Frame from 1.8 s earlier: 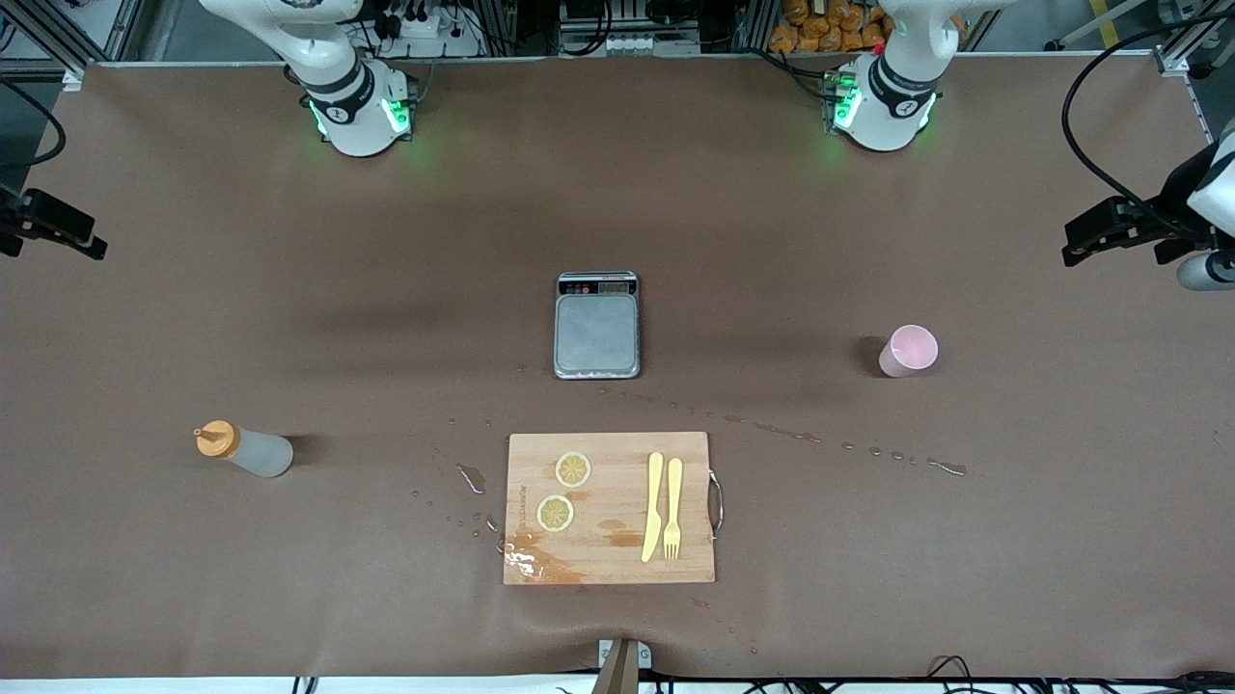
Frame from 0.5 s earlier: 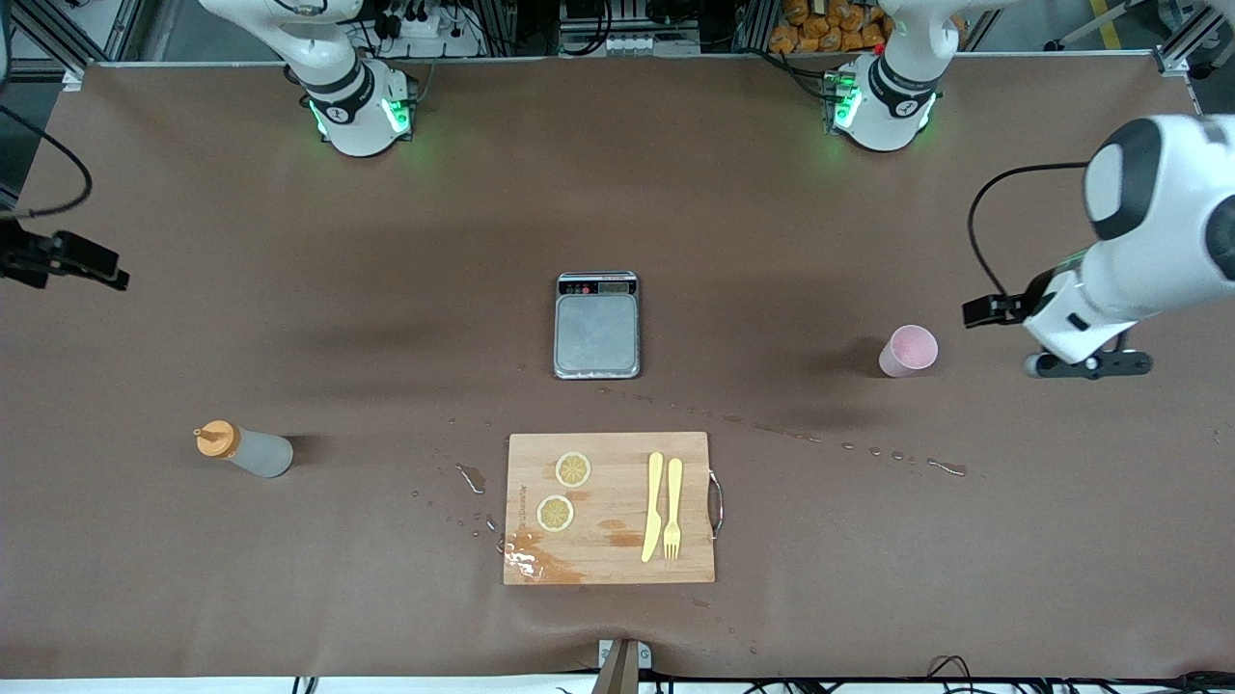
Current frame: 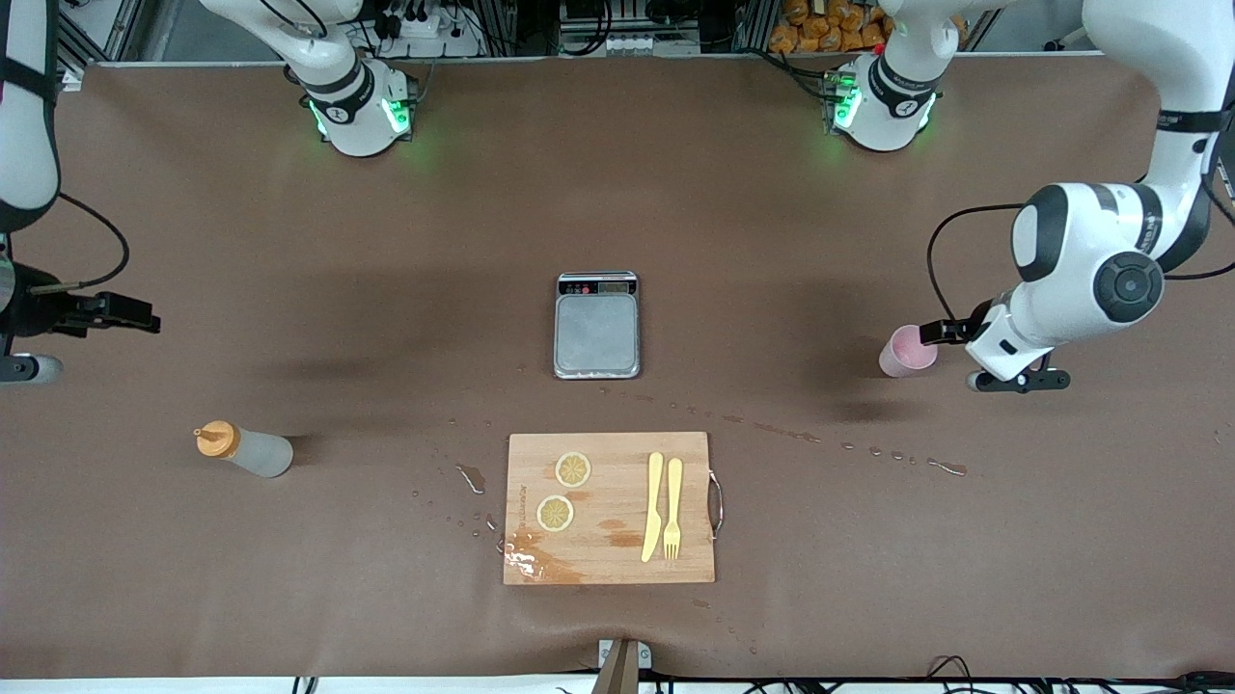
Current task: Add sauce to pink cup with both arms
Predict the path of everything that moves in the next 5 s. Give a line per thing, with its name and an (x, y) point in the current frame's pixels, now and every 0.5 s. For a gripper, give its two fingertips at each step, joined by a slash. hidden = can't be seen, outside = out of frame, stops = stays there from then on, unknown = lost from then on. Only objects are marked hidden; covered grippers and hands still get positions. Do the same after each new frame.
pink cup: (909, 351) (906, 350) (856, 343) (806, 336) (755, 329) (688, 327) (621, 325) (592, 326) stops
sauce bottle with orange cap: (247, 449) (247, 449) (247, 449) (247, 449) (247, 449) (247, 449) (247, 449) (247, 449) (240, 450) (222, 448) (225, 440)
robot's left gripper: (927, 341)/(981, 338) (917, 347)/(954, 345) (932, 350)/(934, 350) (920, 356)/(921, 356) (766, 317)/(768, 317) (645, 295)/(646, 295) (615, 306)/(616, 305) (609, 314)/(611, 313) (600, 320)/(618, 312) (618, 356)/(668, 328) (805, 354)/(859, 316)
robot's right gripper: (87, 331)/(155, 327) (95, 377)/(154, 358) (129, 411)/(171, 375) (158, 445)/(191, 398) (185, 460)/(214, 410) (207, 470)/(234, 420) (231, 473)/(256, 423) (249, 473)/(269, 427) (251, 468)/(265, 438) (213, 475)/(225, 446) (230, 462)/(236, 430)

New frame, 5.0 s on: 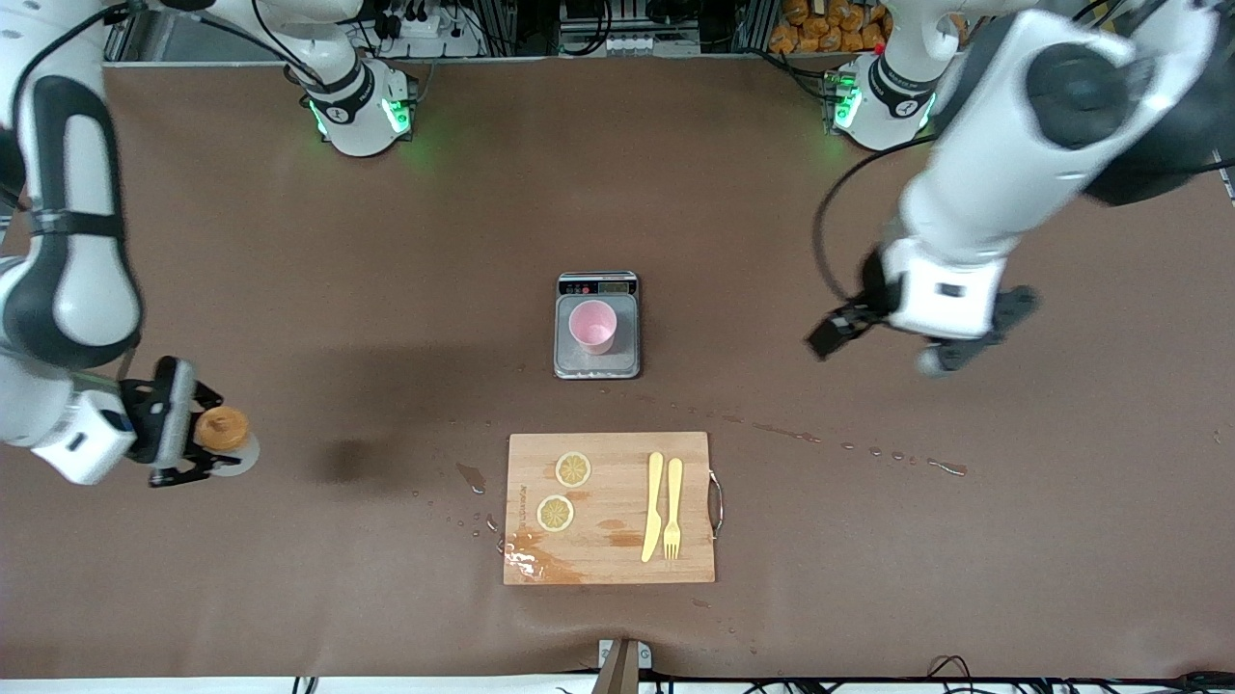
sauce bottle with orange cap: (228, 440) hidden (398, 324) (432, 301) (461, 283) (455, 286) (404, 299) (319, 322) (271, 360) (228, 396) (252, 410)
robot's left gripper: (815, 353)/(869, 315) (1003, 305)/(1077, 285) (1063, 272)/(1147, 267) (1059, 274)/(1143, 270) (1058, 277)/(1142, 272) (1058, 268)/(1143, 262) stops
robot's right gripper: (233, 461)/(239, 429) (367, 403)/(370, 370) (402, 339)/(409, 308) (425, 304)/(432, 276) (446, 302)/(448, 275) (446, 303)/(448, 276) (399, 312)/(410, 284) (300, 329)/(322, 302) (242, 360)/(267, 337) (225, 404)/(247, 380) (252, 424)/(271, 401)

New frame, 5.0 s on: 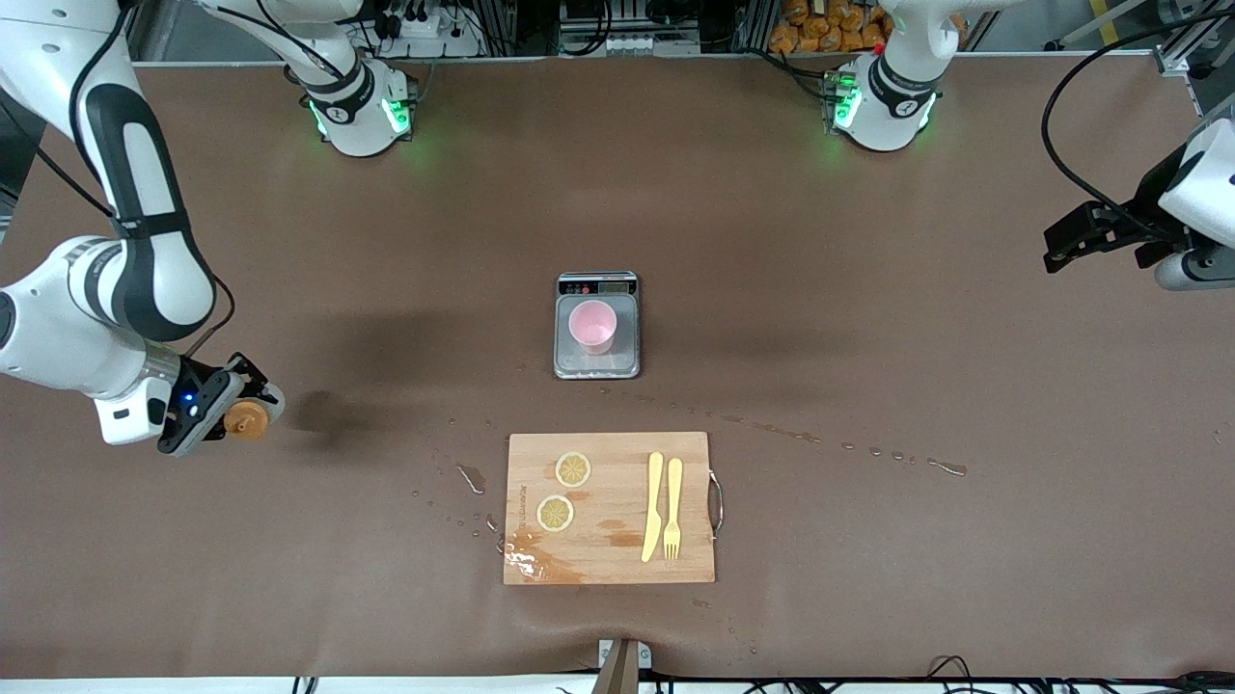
robot's right gripper: (252, 424)/(271, 401) (259, 441)/(276, 416) (271, 441)/(286, 417) (276, 438)/(290, 413) (265, 448)/(289, 403) (225, 446)/(251, 396) (166, 441)/(194, 387) (118, 417)/(157, 362) (104, 346)/(164, 304) (55, 276)/(130, 262) (37, 246)/(111, 247)

